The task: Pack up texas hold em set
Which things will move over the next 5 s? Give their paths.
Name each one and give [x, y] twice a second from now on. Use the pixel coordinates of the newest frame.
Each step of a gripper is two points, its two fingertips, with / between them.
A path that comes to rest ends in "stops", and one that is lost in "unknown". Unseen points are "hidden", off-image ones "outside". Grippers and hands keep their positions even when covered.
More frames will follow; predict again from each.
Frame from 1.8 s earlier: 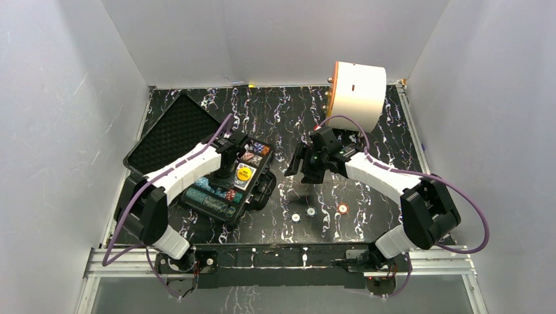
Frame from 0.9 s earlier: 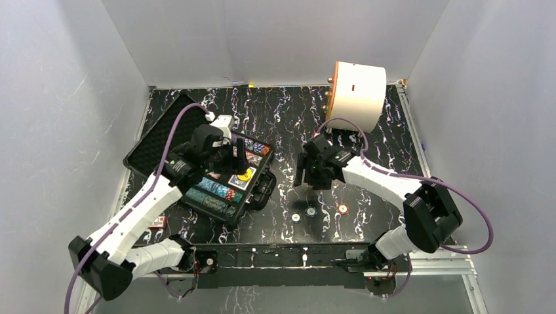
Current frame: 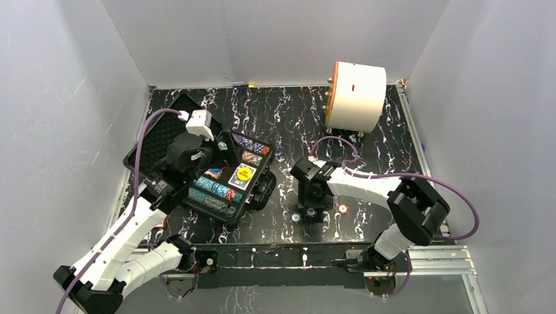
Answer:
dark blue-green poker chip: [311, 211] [311, 211] [306, 209] [301, 208] [291, 204] [276, 192] [269, 184] [269, 183] [269, 182] hidden hidden
robot's left gripper: [218, 146]/[243, 146] [210, 145]/[236, 144] [211, 147]/[237, 146] [212, 148]/[237, 147] [241, 174]/[259, 176] [261, 198]/[272, 200] [267, 185]/[272, 186] [269, 184]/[270, 184] [262, 178]/[262, 178] [237, 206]/[237, 206] [234, 211]/[234, 211]
robot's right gripper: [304, 209]/[322, 209] [307, 211]/[318, 211] [304, 205]/[315, 205] [297, 208]/[308, 207] [285, 203]/[295, 202] [272, 183]/[282, 187] [268, 182]/[277, 188] [267, 180]/[275, 186] [268, 173]/[285, 183] [278, 169]/[295, 179] [281, 172]/[298, 181]

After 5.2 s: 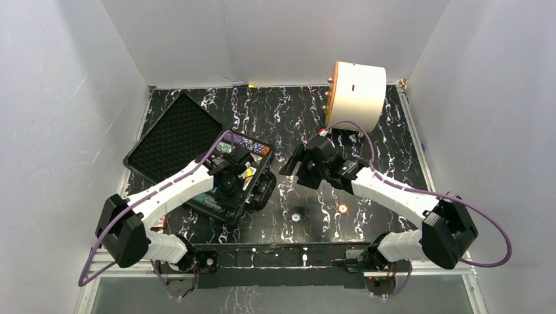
green and white poker chip: [295, 217] [295, 217] [295, 217] [295, 217] [295, 217] [295, 217] [295, 217] [295, 215] [291, 202] [287, 190] [285, 181]
robot's left gripper: [233, 210]/[233, 210] [225, 208]/[229, 209] [227, 201]/[236, 203] [219, 159]/[243, 160] [212, 153]/[237, 152] [208, 155]/[234, 153] [208, 157]/[234, 154] [211, 158]/[238, 156] [245, 175]/[267, 177] [272, 191]/[282, 192] [277, 184]/[285, 184]
robot's right gripper: [281, 171]/[298, 181] [282, 170]/[299, 180] [285, 177]/[303, 184] [289, 213]/[310, 212] [287, 216]/[304, 214] [289, 218]/[302, 215] [288, 218]/[301, 215] [291, 215]/[302, 213] [294, 187]/[304, 190] [285, 174]/[293, 179] [283, 176]/[291, 183]

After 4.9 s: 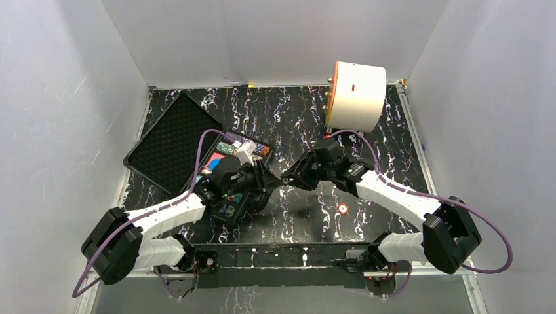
robot's left gripper: [279, 183]/[283, 183] [283, 179]/[283, 179] [273, 178]/[273, 178] [240, 206]/[240, 206] [231, 212]/[231, 212] [225, 211]/[229, 213] [228, 205]/[233, 207] [228, 166]/[248, 171] [224, 154]/[246, 158] stops
robot's right gripper: [283, 175]/[290, 182] [281, 174]/[288, 181] [283, 167]/[299, 178] [289, 169]/[305, 180] [290, 172]/[306, 183] [288, 174]/[304, 184] [289, 175]/[306, 185] [323, 179]/[344, 189] [339, 196]/[359, 207] [337, 201]/[354, 211] [337, 205]/[348, 211]

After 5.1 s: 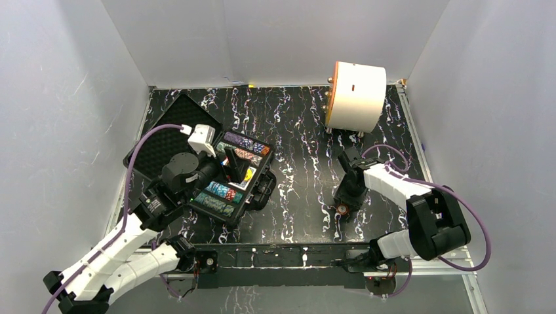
orange poker chip: [341, 209] [335, 207] [333, 206] [333, 206] [333, 206] [331, 205] [326, 200] [315, 197] [306, 193] [304, 192] [292, 175]
robot's left gripper: [227, 155]/[250, 159] [246, 165]/[268, 170] [269, 182]/[286, 183] [275, 181]/[291, 183] [276, 182]/[292, 184] [277, 185]/[293, 187] [283, 191]/[299, 193] [297, 197]/[308, 198] [303, 193]/[306, 193] [303, 192]/[303, 192] [291, 162]/[291, 162]
robot's right gripper: [337, 205]/[348, 211] [332, 204]/[342, 209] [327, 199]/[341, 206] [327, 202]/[342, 207] [327, 202]/[341, 206] [328, 202]/[339, 205] [319, 195]/[329, 199] [304, 190]/[314, 195] [300, 188]/[309, 194] [298, 184]/[312, 193] [311, 164]/[328, 174]

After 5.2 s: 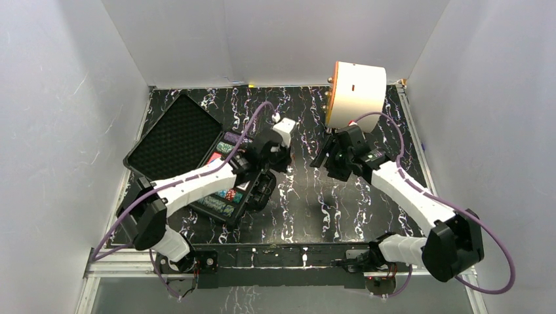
black poker case: [200, 161] [200, 161] [200, 161] [200, 161] [200, 161] [200, 161] [200, 161] [200, 161] [200, 161] [201, 160] [212, 162]
robot's left gripper: [290, 159]/[290, 159] [278, 150]/[278, 150] [271, 147]/[271, 147] [265, 145]/[265, 146] [261, 139]/[268, 143] [208, 109]/[235, 115] [153, 112]/[181, 112] [150, 117]/[175, 119] [161, 116]/[182, 119] [167, 112]/[180, 113] [204, 113]/[217, 114]
robot's right gripper: [311, 164]/[328, 174] [316, 170]/[333, 179] [316, 170]/[333, 178] [315, 172]/[333, 180] [315, 172]/[332, 180] [313, 174]/[332, 182] [306, 163]/[326, 171] [304, 154]/[322, 163] [303, 155]/[321, 165] [306, 152]/[325, 161] [312, 148]/[331, 155]

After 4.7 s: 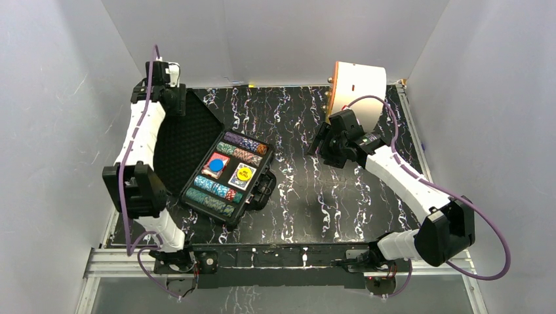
black poker case: [202, 160] [217, 164] [226, 175] stops
robot's left gripper: [168, 112]/[181, 113] [205, 114]/[218, 115] [232, 140]/[243, 139] [231, 154]/[239, 152] [229, 170]/[235, 170] stops
robot's right gripper: [306, 152]/[325, 161] [312, 148]/[332, 155] [324, 142]/[345, 148] [289, 160]/[302, 161] [269, 179]/[280, 179] [263, 189]/[277, 191] [257, 188]/[270, 190] [257, 193]/[272, 194] [258, 192]/[270, 193] [255, 186]/[265, 187] [250, 181]/[259, 181]

